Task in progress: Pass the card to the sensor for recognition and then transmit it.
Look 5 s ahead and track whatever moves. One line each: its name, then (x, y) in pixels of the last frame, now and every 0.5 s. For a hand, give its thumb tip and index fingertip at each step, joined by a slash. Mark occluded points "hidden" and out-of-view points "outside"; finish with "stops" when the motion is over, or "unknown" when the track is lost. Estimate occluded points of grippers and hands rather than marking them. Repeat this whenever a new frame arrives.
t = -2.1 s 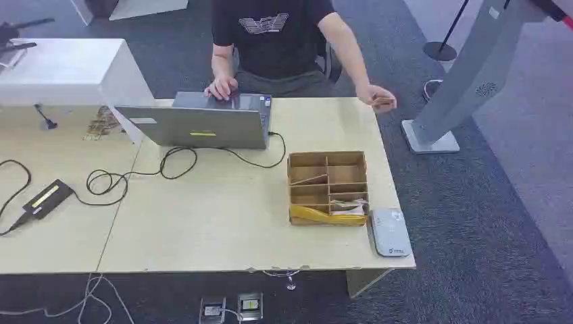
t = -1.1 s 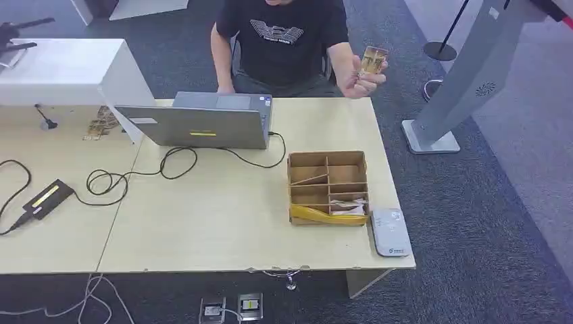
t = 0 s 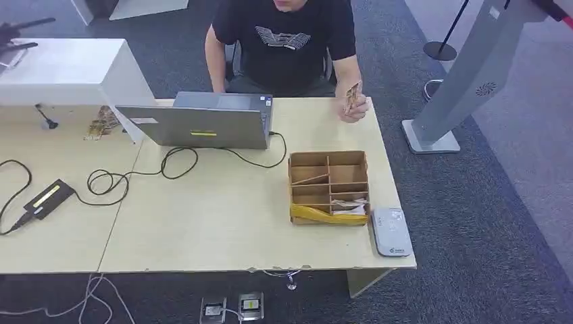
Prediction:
gold card: (352, 98) (363, 106) (363, 105) (364, 104) (378, 107) (402, 123) (419, 145) (417, 147) (435, 132) (446, 133) (448, 147)
human hand on the right: (346, 99)/(363, 98) (354, 108)/(370, 107) (354, 108)/(370, 107) (354, 107)/(371, 107) (365, 110)/(384, 110) (389, 126)/(409, 127) (411, 148)/(431, 150) (410, 149)/(430, 154) (422, 137)/(436, 133) (376, 134)/(389, 135) (345, 130)/(353, 135)
right robot hand: outside outside outside outside (455, 140)/(506, 83) (428, 152)/(457, 100) (424, 158)/(441, 111) (423, 161)/(438, 112) (432, 142)/(433, 130) (442, 140)/(444, 130) (446, 153)/(449, 143)

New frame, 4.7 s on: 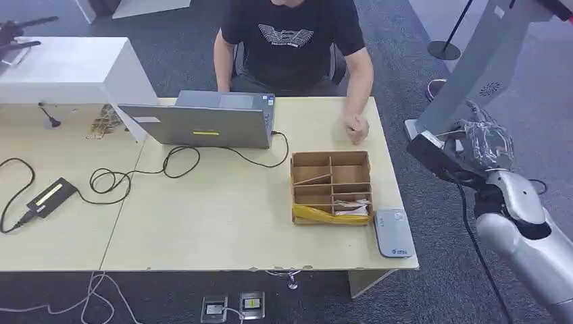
gold card: (449, 133) (447, 156) (435, 185) (421, 197) (407, 208) (400, 214) (394, 218) (395, 210) (410, 182) (402, 163) (395, 145)
human hand on the right: (350, 131)/(360, 134) (342, 129)/(349, 136) (338, 127)/(346, 133) (338, 129)/(345, 134) (337, 131)/(344, 136) (334, 130)/(341, 135) (332, 129)/(339, 134) (332, 129)/(339, 134) (337, 129)/(344, 134) (355, 131)/(365, 135) (373, 133)/(386, 136)
right robot hand: (447, 140)/(449, 130) (445, 161)/(449, 152) (439, 189)/(444, 181) (424, 201)/(428, 193) (409, 211)/(413, 203) (403, 217)/(405, 209) (398, 221)/(398, 212) (398, 213)/(398, 205) (408, 186)/(411, 178) (403, 168)/(404, 159) (397, 150)/(397, 140)

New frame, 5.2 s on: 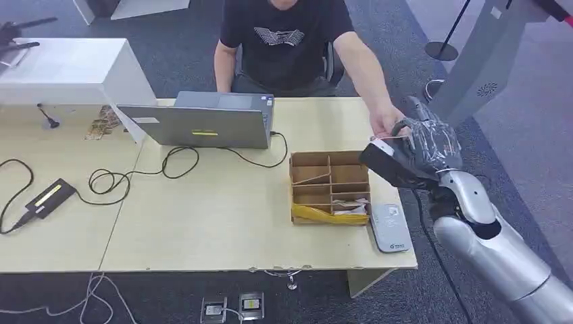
gold card: (392, 138) (377, 141) (335, 110) (318, 107) (315, 108) stops
human hand on the right: (381, 134)/(394, 136) (368, 137)/(382, 140) (342, 106)/(344, 113) (331, 98)/(338, 106) (316, 100)/(322, 111) (307, 99)/(313, 110) stops
right robot hand: (395, 142)/(394, 132) (385, 153)/(381, 131) (378, 167)/(389, 123) (381, 172)/(401, 123) (379, 183)/(399, 133) (382, 198)/(400, 149) (376, 206)/(392, 159) (369, 212)/(381, 166) (361, 218)/(371, 173) (358, 217)/(366, 173) (356, 213)/(362, 170)

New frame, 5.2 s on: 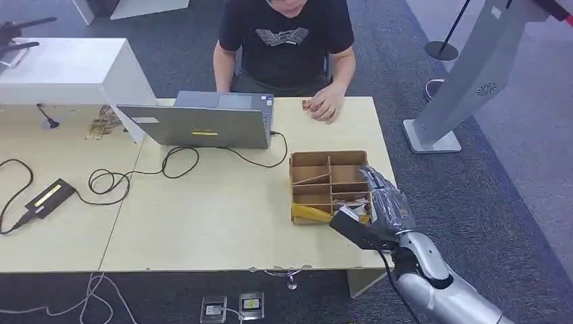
white card: (349, 205) (349, 205) (349, 205) (349, 205) (349, 205) (350, 205) (352, 206) (350, 205) (348, 204) (353, 198) (362, 190)
right robot hand: (355, 212)/(361, 169) (354, 211)/(358, 172) (355, 211)/(359, 173) (355, 212)/(361, 175) (356, 213)/(363, 176) (357, 212)/(363, 182) (359, 210)/(356, 200) (356, 209)/(353, 200) (352, 208)/(348, 199) (359, 199)/(352, 191) (370, 188)/(367, 179)

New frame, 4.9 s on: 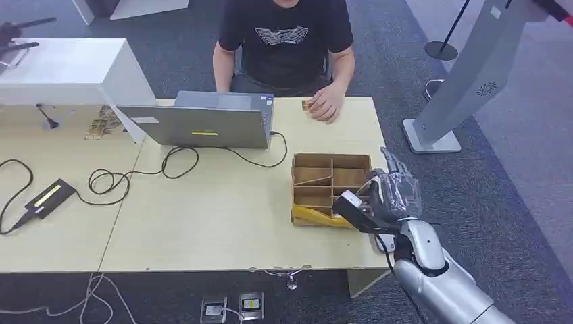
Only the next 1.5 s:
white card: (361, 191) (364, 185) (367, 170) (370, 154)
human hand on the right: (309, 103)/(312, 111) (319, 96)/(323, 105) (341, 104)/(343, 117) (354, 129)/(345, 144)
right robot hand: (369, 190)/(365, 180) (375, 182)/(372, 172) (379, 168)/(375, 156) (380, 153)/(376, 142)

